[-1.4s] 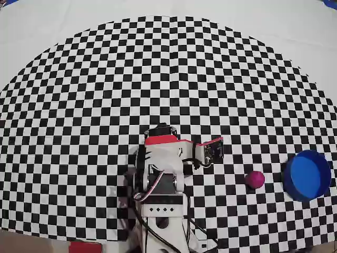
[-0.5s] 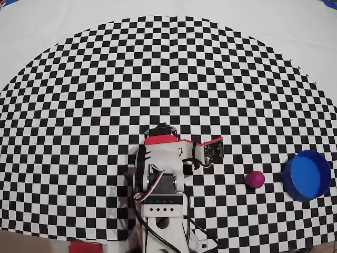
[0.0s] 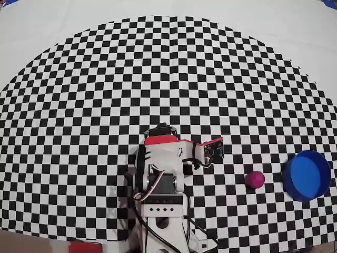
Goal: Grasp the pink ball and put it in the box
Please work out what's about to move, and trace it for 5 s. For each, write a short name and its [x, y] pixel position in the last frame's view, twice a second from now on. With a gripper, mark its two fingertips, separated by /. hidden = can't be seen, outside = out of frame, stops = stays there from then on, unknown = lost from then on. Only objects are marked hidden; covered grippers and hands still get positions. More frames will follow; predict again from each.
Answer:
gripper: [167, 112]/[167, 112] [167, 112]/[167, 112] [167, 112]/[167, 112] [167, 112]/[167, 112] [167, 112]/[167, 112] [166, 112]/[166, 112] [166, 112]/[166, 112] [171, 82]/[165, 68] [181, 75]/[163, 65] [193, 73]/[170, 69] [204, 69]/[181, 65]

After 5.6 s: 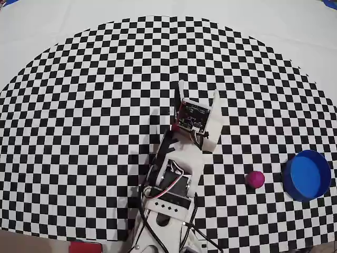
gripper: [219, 72]/[196, 66] [245, 81]/[223, 72] [276, 101]/[257, 87] [300, 125]/[284, 107] [315, 147]/[302, 127] [315, 151]/[302, 131] [309, 157]/[298, 138] [304, 162]/[293, 144] [300, 165]/[289, 148] [294, 169]/[284, 152] [291, 172]/[280, 154]

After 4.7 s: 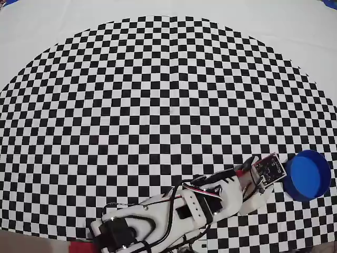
gripper: [293, 170]/[282, 152] [289, 173]/[278, 156] [286, 176]/[275, 159] [285, 176]/[274, 159] [286, 176]/[276, 159] [283, 179]/[273, 162] [285, 178]/[275, 161] [288, 177]/[277, 160] [292, 174]/[282, 158] stops

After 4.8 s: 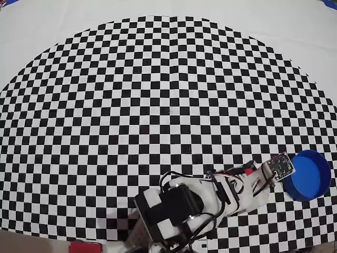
gripper: [291, 174]/[281, 158] [290, 175]/[280, 158] [289, 175]/[279, 159] [289, 174]/[285, 167] [289, 174]/[285, 167] [297, 168]/[292, 161] [306, 165]/[302, 158] [314, 169]/[310, 161] [318, 166]/[314, 158] [326, 162]/[322, 154] [330, 159]/[326, 152]

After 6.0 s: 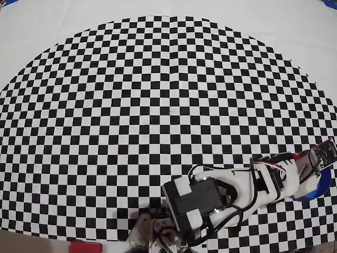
gripper: outside/[336, 149] outside outside outside outside outside outside outside/[334, 139] outside [327, 83]/[327, 82] [227, 52]/[227, 52]

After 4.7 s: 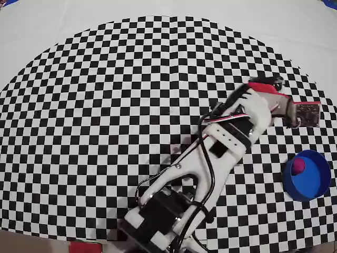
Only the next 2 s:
gripper: [292, 62]/[292, 62] [193, 58]/[193, 58] [165, 92]/[165, 92] [159, 110]/[159, 110] [158, 111]/[158, 111]

